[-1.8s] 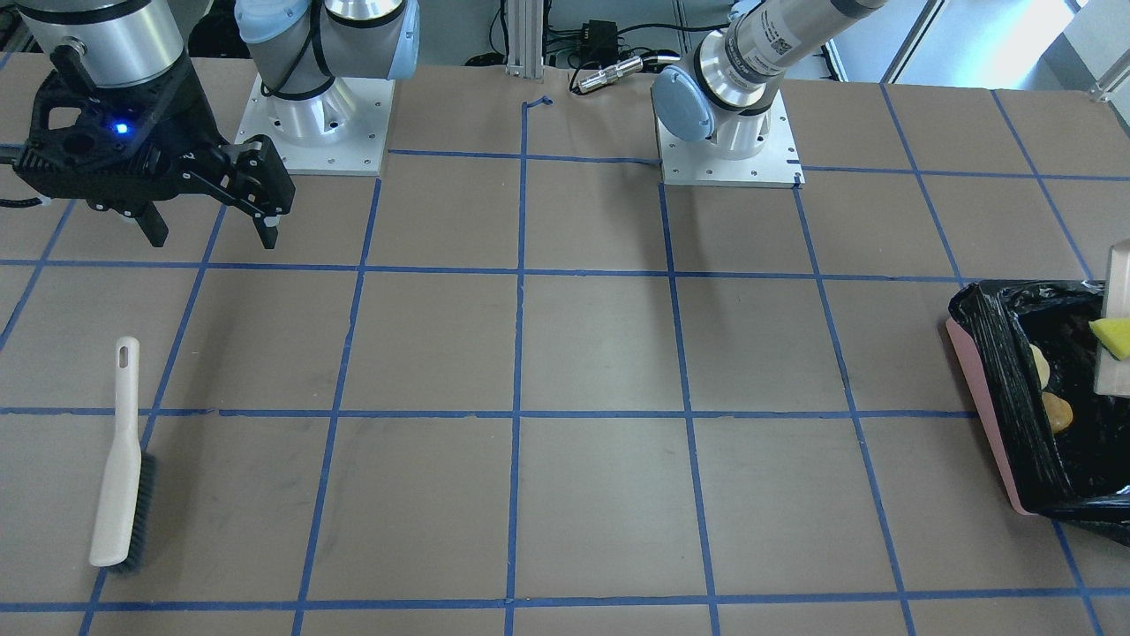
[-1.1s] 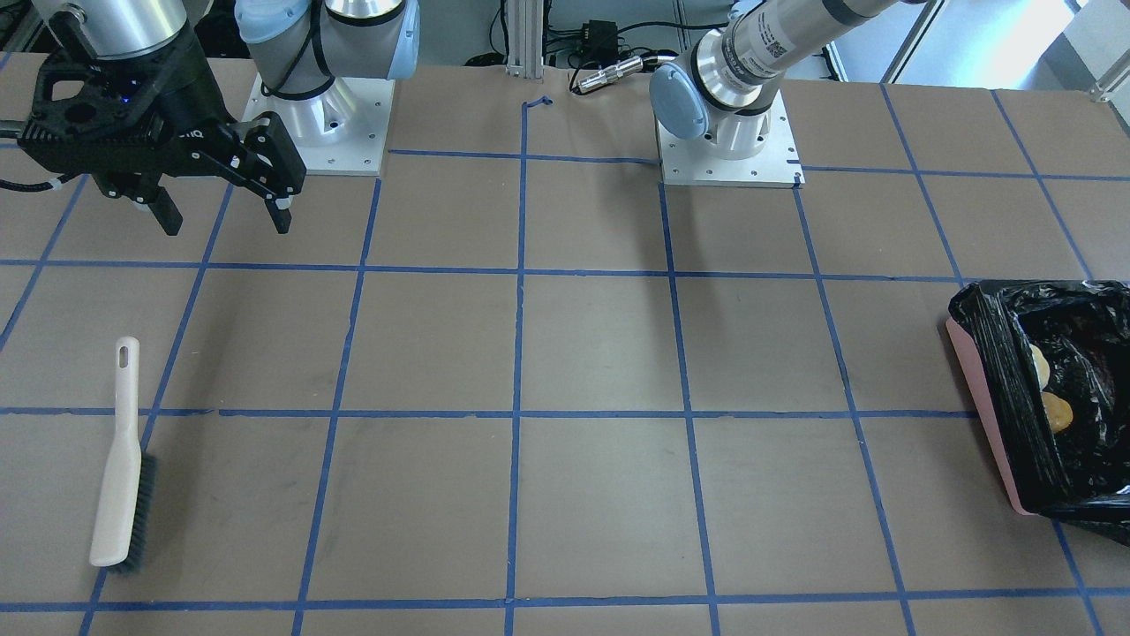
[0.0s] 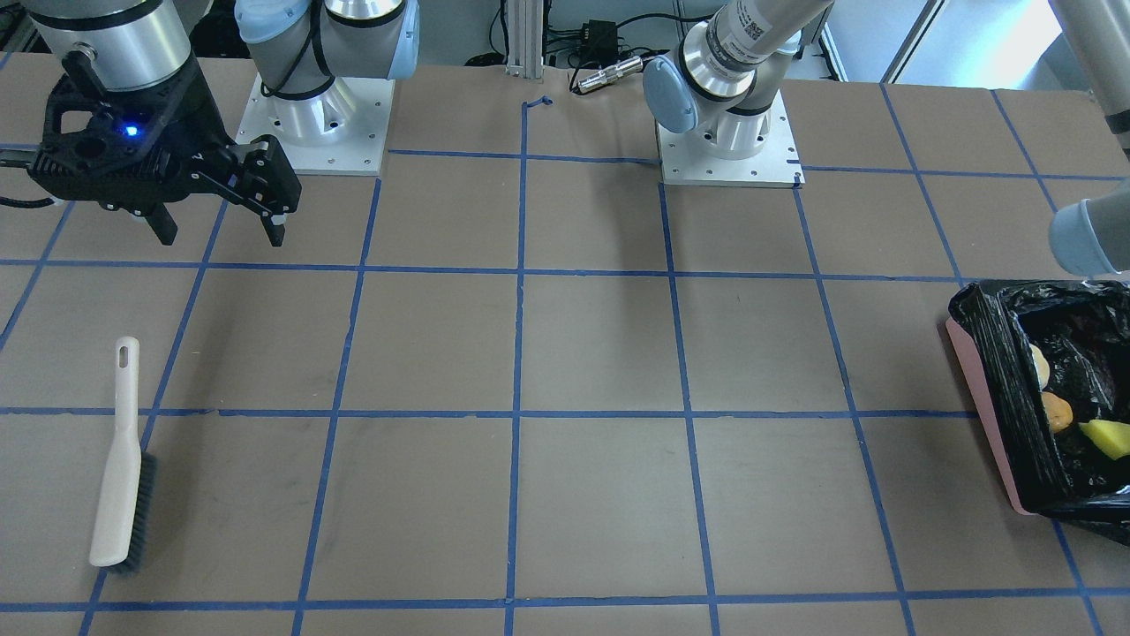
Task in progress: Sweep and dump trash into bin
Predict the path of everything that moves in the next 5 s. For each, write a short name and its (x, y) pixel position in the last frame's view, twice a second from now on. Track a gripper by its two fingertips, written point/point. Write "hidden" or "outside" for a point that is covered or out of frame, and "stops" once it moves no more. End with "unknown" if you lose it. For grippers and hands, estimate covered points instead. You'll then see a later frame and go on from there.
white plastic dustpan: hidden hidden hidden (1077, 314) (1012, 360) (942, 409) (884, 456) (844, 501) (817, 508) (794, 503) (771, 497)
robot's left gripper: outside outside outside outside outside (1061, 415)/(1066, 442) (996, 443)/(1003, 470) (949, 477)/(956, 503) (915, 512)/(922, 539) (863, 479)/(867, 505) (865, 475)/(870, 500)
robot's right gripper: (277, 242)/(177, 240) (280, 251)/(182, 249) (279, 252)/(181, 251) (286, 256)/(191, 254) (289, 253)/(194, 252) (289, 249)/(195, 248) (316, 246)/(228, 249) (298, 249)/(207, 247) (309, 243)/(217, 242) (326, 238)/(234, 241) (285, 253)/(192, 252)

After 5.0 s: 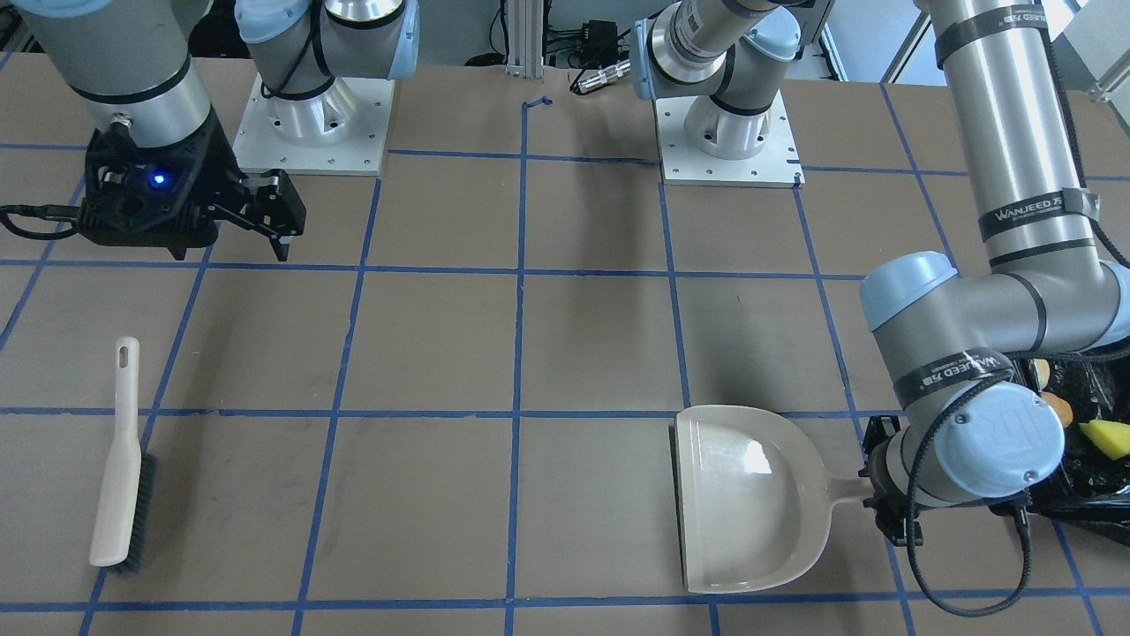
robot's left gripper: (866, 476)/(871, 501) (865, 477)/(871, 502) (861, 468)/(866, 494) (869, 446)/(886, 520) (924, 448)/(948, 526) (1031, 432)/(1079, 513) (1081, 402)/(1112, 485) (1041, 337)/(1021, 407) (938, 279)/(886, 328) (869, 278)/(789, 291) (800, 258)/(715, 255)
robot's right gripper: (282, 254)/(189, 252) (290, 256)/(200, 255) (316, 252)/(228, 255) (322, 250)/(233, 252) stops

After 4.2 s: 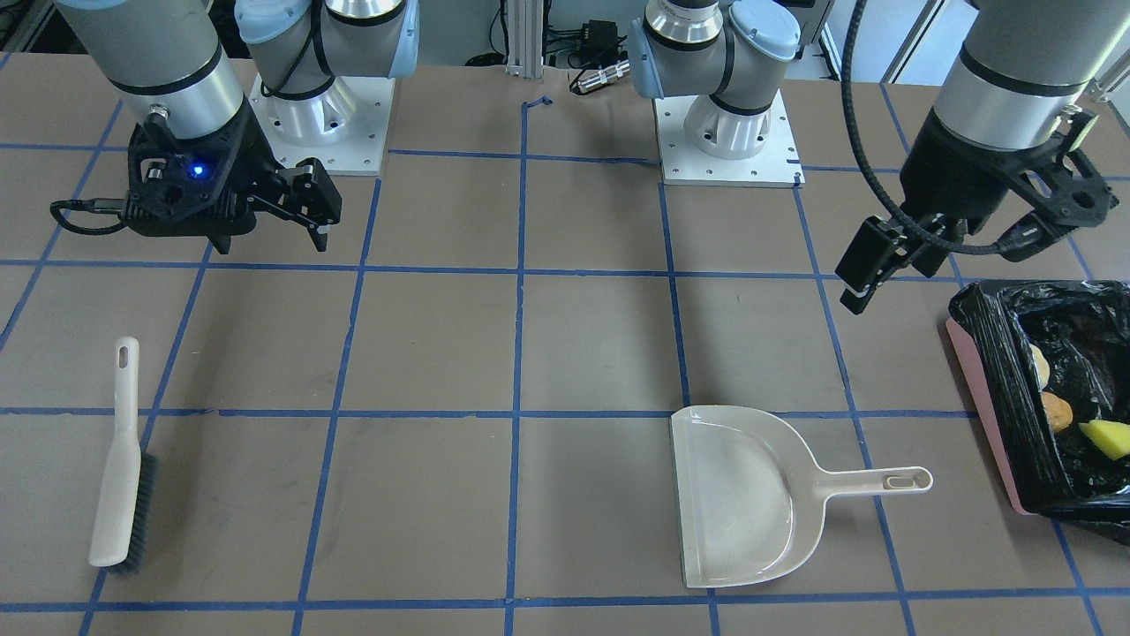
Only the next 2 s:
robot's left gripper: (914, 276)/(849, 309) (832, 275)/(752, 282) (794, 247)/(707, 237) (781, 220)/(700, 204) (792, 219)/(709, 206)

